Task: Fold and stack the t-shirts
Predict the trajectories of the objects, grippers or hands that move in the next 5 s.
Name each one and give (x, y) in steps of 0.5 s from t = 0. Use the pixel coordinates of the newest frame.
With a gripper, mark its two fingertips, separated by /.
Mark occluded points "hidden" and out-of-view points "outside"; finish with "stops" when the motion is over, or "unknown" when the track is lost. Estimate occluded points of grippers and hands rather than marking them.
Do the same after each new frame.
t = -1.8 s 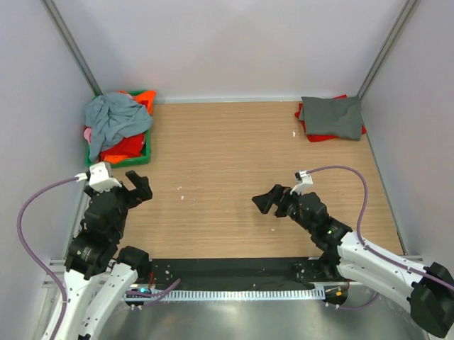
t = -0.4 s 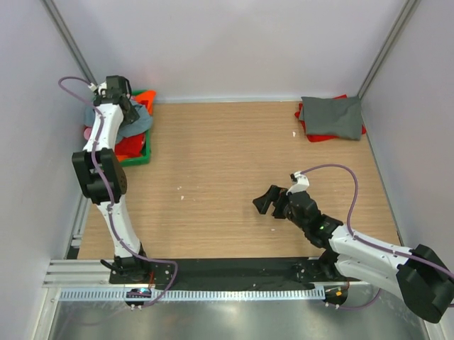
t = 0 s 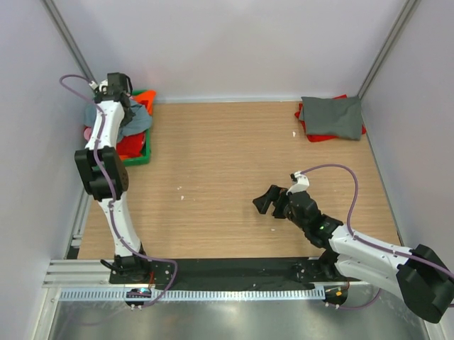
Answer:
blue-grey t-shirt: (116, 120) (157, 127) (207, 188) (219, 202) (219, 202) (219, 202) (219, 202) (215, 201) (207, 198) (202, 199) (200, 200)
robot's left gripper: (124, 124)/(124, 124) (168, 87)/(198, 83) (155, 175)/(183, 174) (163, 177)/(185, 175) (182, 181)/(197, 178) (178, 180)/(190, 176) (182, 181)/(191, 178) (184, 178)/(185, 177) (174, 156)/(175, 156) (166, 165)/(166, 165) (159, 167)/(159, 167)
robot's right gripper: (254, 200)/(273, 202) (270, 191)/(286, 196) (279, 172)/(303, 180) (254, 220)/(278, 220) (248, 223)/(270, 221) (246, 225)/(268, 222) (245, 225)/(267, 222) (244, 225)/(267, 222) (250, 217)/(273, 216) (248, 207)/(273, 207) (238, 255)/(260, 251)

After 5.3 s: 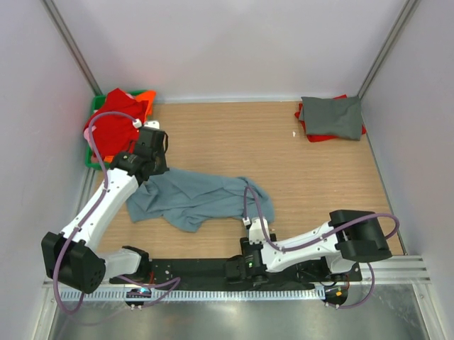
blue-grey t-shirt: (200, 200) (200, 200) (200, 200) (222, 203) (223, 188) (210, 178) (204, 171) (227, 177) (229, 179) (218, 178) (219, 180)
robot's left gripper: (159, 167)/(159, 167) (158, 168)/(158, 167) (143, 146)/(143, 146) (97, 131)/(97, 131) (96, 120)/(96, 120) (103, 92)/(103, 92) (94, 102)/(94, 102) (76, 90)/(77, 90) (112, 57)/(112, 57) (134, 95)/(134, 95) (119, 105)/(119, 105)
robot's right gripper: (255, 256)/(271, 254) (259, 249)/(262, 249) (268, 206)/(268, 206) (318, 162)/(318, 162) (366, 142)/(366, 142) (326, 96)/(326, 96) (357, 80)/(357, 80) (390, 82)/(390, 82) (336, 68)/(337, 67) (319, 97)/(319, 97) (329, 87)/(329, 87)

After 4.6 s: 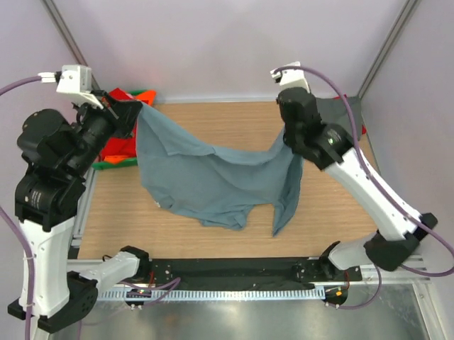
blue-grey t-shirt: (216, 178) (220, 181) (223, 184) (234, 186) (253, 183) (254, 183) (252, 182) (239, 181) (233, 183) (228, 184) (228, 184)
robot's left gripper: (140, 101)/(140, 101) (108, 110)/(108, 110) (77, 127)/(78, 127) (128, 51)/(129, 51) (176, 142)/(197, 138) (187, 146)/(211, 141) (203, 188)/(225, 184) (168, 192)/(189, 184) (154, 179)/(178, 171) (147, 193)/(170, 185) (147, 193)/(170, 185)
robot's right gripper: (307, 102)/(308, 102) (351, 82)/(352, 82) (360, 100)/(361, 100) (333, 61)/(333, 61) (298, 123)/(320, 125) (297, 128)/(323, 133) (275, 176)/(298, 178) (273, 177)/(296, 179) (233, 159)/(254, 157) (205, 136)/(217, 132) (198, 127)/(208, 125)

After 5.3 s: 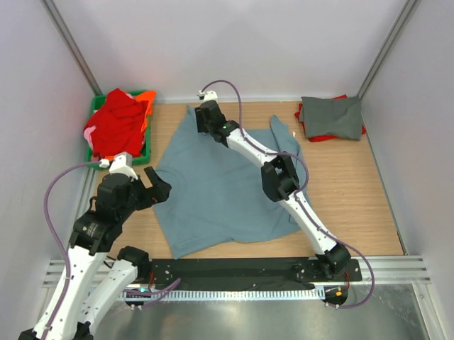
robot's left gripper: (147, 192)/(170, 185) (147, 192)/(170, 185) (147, 192)/(170, 185) (147, 192)/(170, 185) (147, 192)/(170, 185) (149, 193)/(172, 185) (177, 191)/(200, 185) (196, 171)/(216, 164) (191, 168)/(209, 160) (179, 174)/(198, 163) (174, 165)/(198, 158)
robot's right gripper: (198, 125)/(208, 123) (197, 131)/(207, 129) (202, 132)/(207, 131) (206, 131)/(206, 131) (222, 106)/(238, 106) (241, 100)/(262, 102) (277, 115)/(297, 118) (286, 149)/(297, 151) (300, 152)/(309, 155) (307, 166)/(318, 171) (287, 152)/(303, 158)

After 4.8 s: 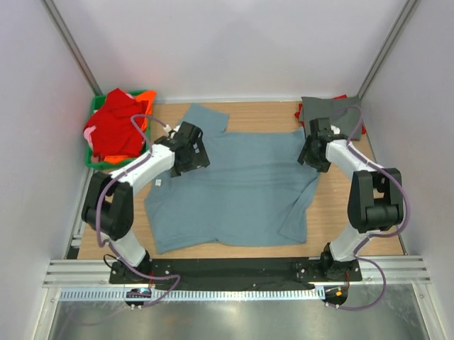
blue-grey t-shirt: (227, 184) (227, 184) (227, 180) (228, 167) (228, 160) stops
robot's left gripper: (181, 174)/(203, 165) (174, 180)/(197, 175) (177, 175)/(199, 168) (179, 151)/(200, 144) (150, 167)/(177, 161) (147, 190)/(173, 186) stops
robot's right gripper: (303, 164)/(317, 170) (278, 147)/(293, 152) (272, 133)/(286, 136) (266, 122)/(282, 126) (269, 167)/(285, 167) (270, 206)/(281, 206) (278, 209)/(285, 209) (286, 206)/(286, 206) (278, 205)/(287, 205) (274, 205)/(281, 205) (284, 205)/(284, 205)

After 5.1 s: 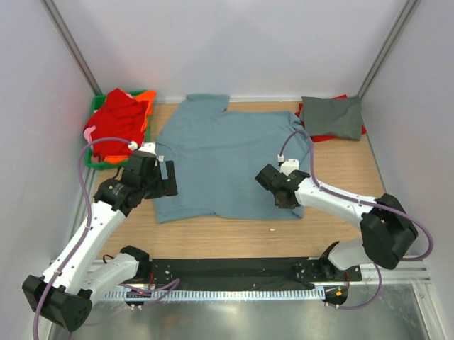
blue-grey t-shirt: (229, 161) (231, 162) (233, 162) (233, 162) (233, 162) (233, 162) (238, 161) (237, 161) (237, 161) (238, 161) (235, 165)
robot's left gripper: (149, 190)/(176, 186) (150, 190)/(176, 187) (150, 192)/(177, 188) (155, 229)/(176, 215) (154, 229)/(168, 216) (160, 216)/(161, 215) (164, 170)/(170, 166) (165, 168)/(188, 160) (129, 193)/(155, 182) (122, 198)/(148, 186) (127, 204)/(153, 192)
robot's right gripper: (288, 203)/(289, 203) (316, 194)/(330, 205) (290, 194)/(310, 204) (219, 198)/(240, 195) (222, 207)/(243, 202) (225, 207)/(247, 202) (231, 207)/(253, 202) (217, 211)/(238, 204) (180, 215)/(198, 205) (188, 213)/(190, 212) (207, 243)/(223, 231)

